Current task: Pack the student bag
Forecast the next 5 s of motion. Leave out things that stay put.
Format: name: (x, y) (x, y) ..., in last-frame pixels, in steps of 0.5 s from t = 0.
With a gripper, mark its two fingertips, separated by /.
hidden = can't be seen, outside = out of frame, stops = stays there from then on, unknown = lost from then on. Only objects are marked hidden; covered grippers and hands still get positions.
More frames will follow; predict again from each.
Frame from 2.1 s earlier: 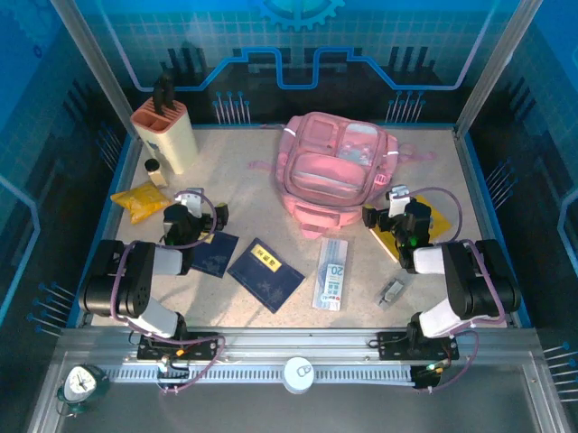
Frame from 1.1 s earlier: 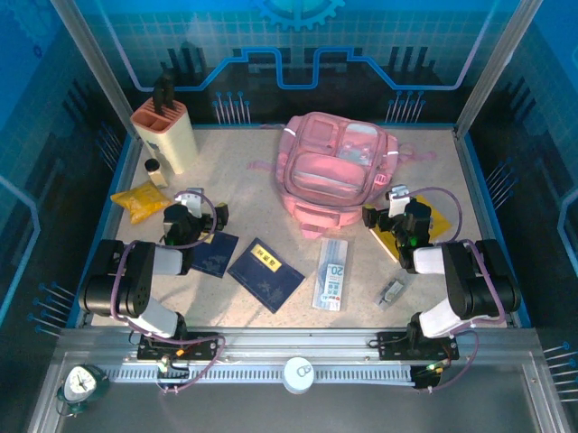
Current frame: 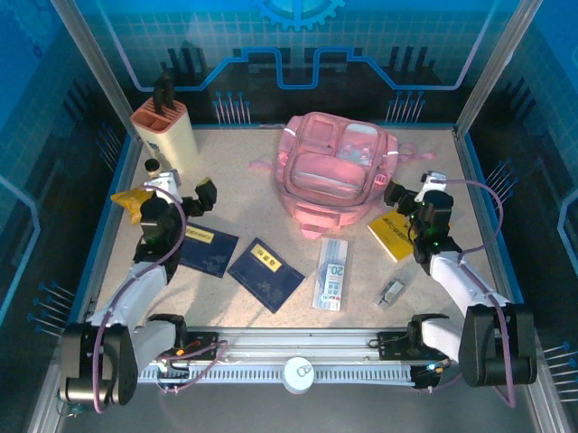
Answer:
pink backpack: (335, 171) (335, 171) (335, 171) (333, 171) (323, 170) (313, 169) (304, 169) stops
robot's left gripper: (177, 183)/(207, 180) (203, 206)/(223, 190) (272, 228)/(293, 210) (302, 223)/(319, 202) (308, 217)/(314, 209) (281, 207)/(283, 204) (243, 197)/(254, 183) (267, 215)/(290, 198) (295, 228)/(320, 216) (292, 219)/(317, 208) (266, 200)/(291, 190)
robot's right gripper: (395, 183)/(425, 191) (386, 203)/(411, 217) (371, 221)/(397, 233) (367, 222)/(393, 233) (367, 222)/(392, 232) (352, 221)/(378, 227) (335, 225)/(362, 231) (352, 205)/(370, 214) (347, 194)/(358, 203) (349, 189)/(350, 190) (340, 195)/(340, 195)

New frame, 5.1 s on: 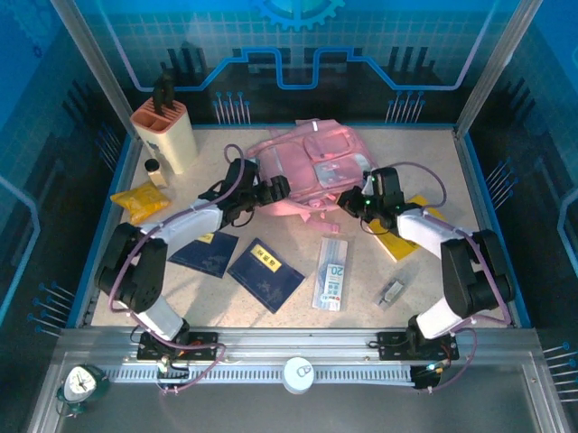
pink backpack: (308, 168) (305, 176) (304, 178) (303, 178) (303, 177) (302, 177) (302, 176) (304, 174) (300, 168) stops
robot's left gripper: (259, 195)/(285, 186) (257, 208)/(280, 205) (295, 239)/(314, 241) (313, 229)/(328, 232) (313, 223)/(326, 226) (312, 218)/(316, 219) (311, 217)/(312, 218) (286, 217)/(287, 217) (298, 217)/(300, 217) (306, 214)/(308, 214) (309, 216)/(310, 216)
robot's right gripper: (338, 201)/(338, 201) (334, 210)/(335, 210) (333, 210)/(334, 210) (333, 209)/(333, 210) (331, 209)/(331, 209) (329, 208)/(329, 208) (329, 207)/(329, 208) (337, 203)/(337, 203) (343, 179)/(344, 180) (339, 192)/(351, 205) (321, 197)/(329, 209)

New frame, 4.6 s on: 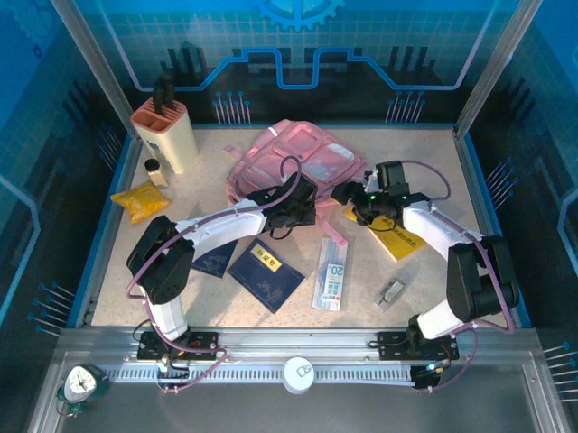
pink backpack: (295, 168) (296, 167) (296, 167) (298, 170) (300, 173) (304, 175) (304, 175) (305, 174) (307, 174) stops
robot's left gripper: (306, 214)/(308, 214) (310, 216)/(311, 216) (306, 216)/(307, 216) (283, 215)/(285, 215) (305, 215)/(306, 215) (316, 219)/(317, 219) (318, 219)/(320, 219) (317, 217)/(318, 217) (296, 214)/(297, 214) (309, 224)/(310, 224) (312, 224)/(313, 225)
robot's right gripper: (332, 197)/(344, 211) (321, 199)/(326, 208) (323, 196)/(323, 196) (335, 182)/(335, 182) (344, 172)/(355, 184) (331, 205)/(340, 220) (328, 207)/(332, 214) (334, 203)/(334, 203) (344, 192)/(344, 192) (348, 194)/(360, 205) (330, 204)/(343, 214)

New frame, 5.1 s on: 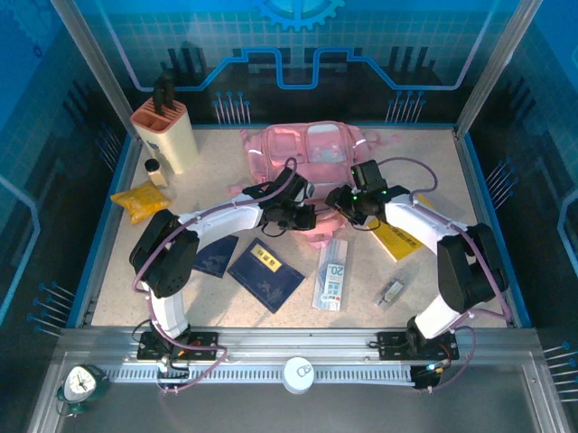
pink backpack: (309, 178) (308, 176) (303, 170) (299, 168) (298, 170) (298, 170) (298, 170) (297, 170) stops
robot's left gripper: (312, 225)/(313, 225) (311, 222)/(312, 222) (288, 214)/(289, 214) (290, 212)/(291, 212) (299, 217)/(300, 217) (300, 218)/(301, 218) (299, 218)/(300, 218) (286, 216)/(287, 216) (263, 206)/(264, 206) stops
robot's right gripper: (329, 204)/(340, 213) (335, 205)/(336, 205) (343, 189)/(343, 189) (347, 176)/(355, 179) (317, 201)/(336, 208) (317, 202)/(331, 208) (328, 207)/(328, 207) (327, 207)/(327, 207) (333, 204)/(333, 204) (304, 202)/(315, 199) (275, 209)/(286, 197)

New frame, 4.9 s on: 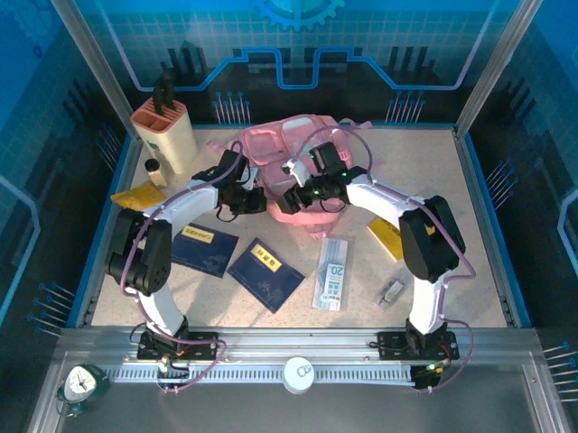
robot's left gripper: (263, 208)/(264, 208) (264, 207)/(265, 207) (261, 203)/(262, 203) (258, 198)/(259, 198) (250, 193)/(259, 192) (255, 200)/(267, 199) (261, 194)/(273, 188) (265, 197)/(276, 192) (263, 202)/(274, 197) (267, 200)/(270, 198) (263, 200)/(266, 198)
robot's right gripper: (277, 205)/(288, 194) (272, 206)/(277, 198) (274, 204)/(274, 203) (273, 198)/(273, 198) (280, 210)/(280, 209) stops

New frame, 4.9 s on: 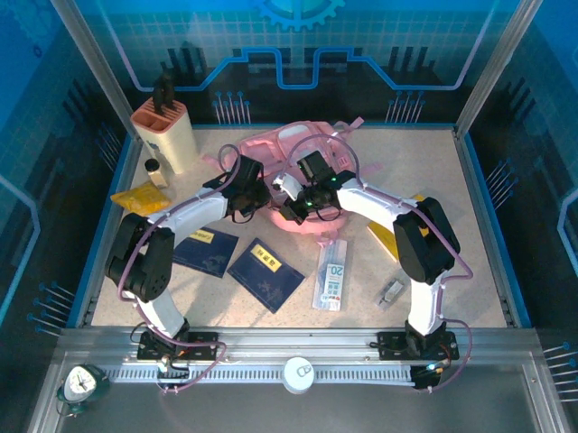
robot's left gripper: (263, 199)/(264, 199) (262, 199)/(275, 194) (277, 196)/(292, 192) (285, 200)/(296, 198) (277, 209)/(286, 208) (268, 217)/(278, 216) (271, 218)/(280, 219) (278, 214)/(283, 216) (278, 211)/(279, 211) (272, 204)/(273, 204) (245, 202)/(257, 199)
robot's right gripper: (281, 214)/(281, 214) (283, 215)/(283, 215) (289, 217)/(289, 216) (289, 217)/(289, 216) (290, 216)/(290, 215) (291, 212)/(291, 212) (291, 213)/(291, 212) (292, 212)/(292, 211) (290, 208)/(290, 208) (287, 203)/(287, 202) (290, 209)/(291, 209)

